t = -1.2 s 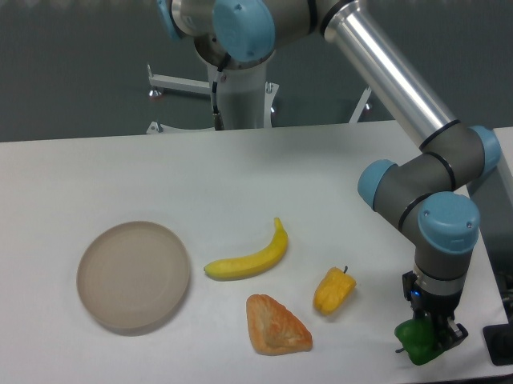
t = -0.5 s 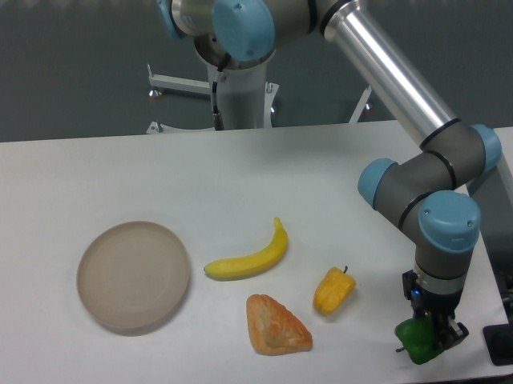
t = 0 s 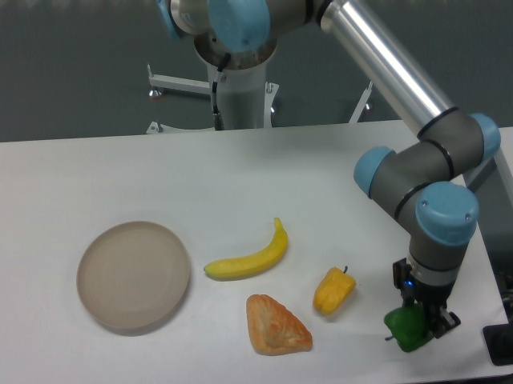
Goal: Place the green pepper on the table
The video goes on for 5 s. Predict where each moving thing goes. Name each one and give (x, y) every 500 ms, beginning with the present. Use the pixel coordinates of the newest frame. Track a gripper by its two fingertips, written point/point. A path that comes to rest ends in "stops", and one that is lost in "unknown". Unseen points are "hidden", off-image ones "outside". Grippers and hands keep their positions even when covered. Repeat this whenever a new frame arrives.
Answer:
green pepper: (409, 328) (379, 283) (365, 237) (358, 218) (350, 203) (339, 202) (333, 202) (329, 202) stops
gripper: (423, 328)/(412, 314) (391, 283)/(381, 269) (374, 236)/(365, 223) (372, 207)/(366, 194) (360, 204)/(354, 192) (347, 204)/(342, 192) (340, 204)/(334, 192) (339, 203)/(333, 190) (336, 203)/(329, 191) stops

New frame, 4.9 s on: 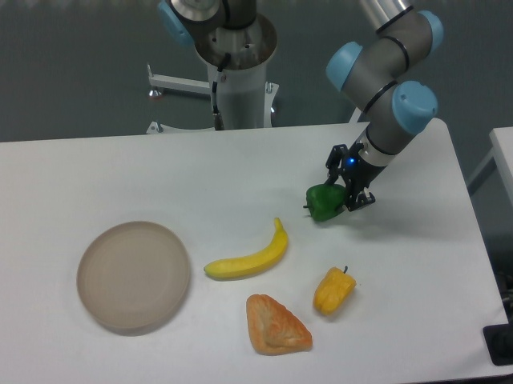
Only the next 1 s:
gripper: (335, 203)/(328, 190) (338, 206)/(328, 187) (343, 211)/(327, 179)

